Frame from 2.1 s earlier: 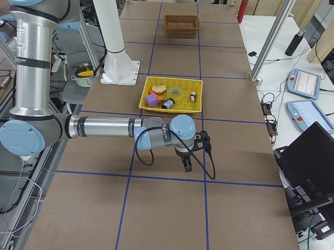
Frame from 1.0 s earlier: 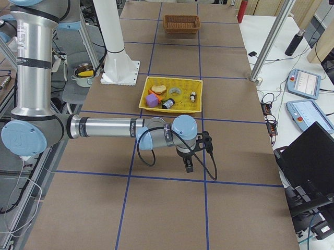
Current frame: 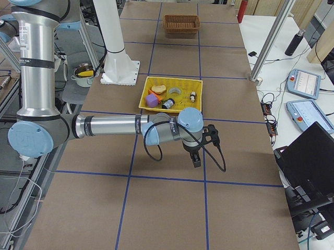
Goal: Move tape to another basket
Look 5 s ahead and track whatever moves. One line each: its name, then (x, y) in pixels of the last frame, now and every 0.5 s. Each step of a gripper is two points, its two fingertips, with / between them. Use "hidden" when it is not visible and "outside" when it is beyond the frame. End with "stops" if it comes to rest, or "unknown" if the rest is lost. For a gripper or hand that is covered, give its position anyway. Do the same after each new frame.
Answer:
robot's right gripper: (190, 146)/(195, 163) (193, 146)/(198, 163) (193, 142)/(197, 159) (189, 143)/(192, 159) (186, 132)/(189, 149) (183, 99)/(187, 112) (177, 86)/(181, 96) (176, 89)/(181, 99) (175, 92)/(180, 101) (174, 93)/(179, 102) (174, 95)/(178, 102)

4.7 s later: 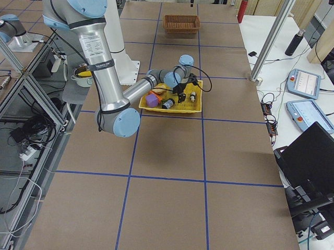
yellow tape roll: (175, 94) (177, 91) (178, 88) (180, 83) (180, 71) (177, 59) (172, 49) (170, 43) (170, 39) (171, 36) (171, 33)
robot's left gripper: (190, 4)/(189, 8) (190, 4)/(189, 8) (190, 4)/(189, 8) (190, 4)/(189, 8) (191, 7)/(191, 8) (191, 14)/(192, 13) (193, 17)/(192, 16) (190, 25)/(190, 22) (183, 29)/(186, 22) (175, 29)/(179, 20) (170, 30)/(174, 20)
robot's right gripper: (174, 94)/(178, 102) (174, 97)/(177, 101) (176, 96)/(177, 98) (183, 85)/(183, 87) (181, 72)/(181, 75) (177, 60)/(177, 63) (173, 54)/(173, 57) (170, 49)/(170, 52) (170, 45)/(169, 48) (170, 43)/(170, 46) (170, 38)/(170, 41)

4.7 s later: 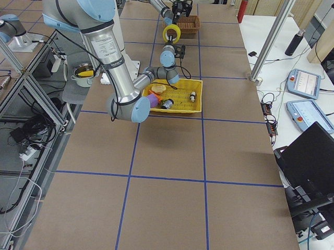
yellow tape roll: (172, 34) (170, 32) (168, 31) (166, 30) (166, 29) (166, 29) (165, 28) (168, 27) (178, 23) (187, 20) (199, 15)
robot's left gripper: (173, 29)/(177, 20) (169, 30)/(172, 20) (168, 29)/(172, 18) (167, 30)/(170, 18) (165, 29)/(168, 18) (165, 27)/(168, 18) (165, 25)/(166, 22) (165, 24)/(166, 21) (177, 19)/(178, 16) (188, 19)/(188, 16) (197, 16)/(197, 15)
robot's right gripper: (170, 40)/(170, 43) (170, 37)/(169, 40) (166, 37)/(166, 40) (164, 35)/(164, 38) (165, 35)/(164, 38) (164, 35)/(164, 38) (165, 34)/(164, 38) (166, 31)/(163, 42) (173, 40)/(173, 52) (190, 52)/(191, 66) (200, 70)/(202, 85)

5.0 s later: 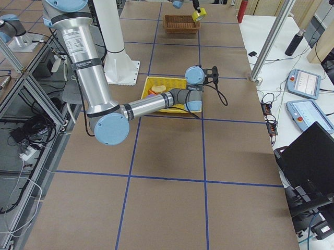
yellow tape roll: (199, 15) (199, 12) (200, 10) (199, 10) (197, 11) (191, 17) (186, 21) (184, 22) stops
robot's left gripper: (197, 16)/(198, 15) (198, 13)/(198, 13) (198, 12)/(199, 12) (198, 12)/(199, 12) (195, 14)/(196, 15) (188, 20)/(188, 21) (183, 25)/(183, 26) (181, 26)/(181, 27) (180, 27)/(180, 29) (181, 23)/(181, 27) (182, 9)/(181, 13)
robot's right gripper: (200, 70)/(202, 85) (200, 89)/(203, 103) (206, 101)/(210, 115) (198, 97)/(202, 110) (190, 90)/(193, 102) (189, 93)/(192, 104) (189, 102)/(191, 114) (189, 108)/(192, 121) (189, 109)/(192, 122) (189, 109)/(192, 122) (191, 111)/(193, 124)

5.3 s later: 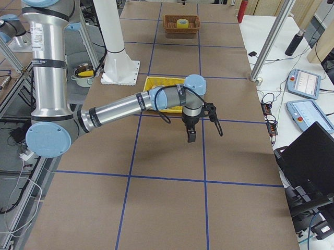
robot's left gripper: (183, 3)/(182, 7) outside/(185, 2) outside/(186, 2) outside/(185, 2) outside/(183, 2) outside/(183, 1) outside/(181, 1) outside outside outside outside
robot's right gripper: (188, 124)/(191, 138) (178, 142)/(181, 158) (176, 145)/(179, 162) (176, 145)/(180, 161) (177, 147)/(181, 164) (179, 145)/(183, 162) (176, 146)/(181, 162) (176, 147)/(180, 163) (177, 149)/(181, 165) stops

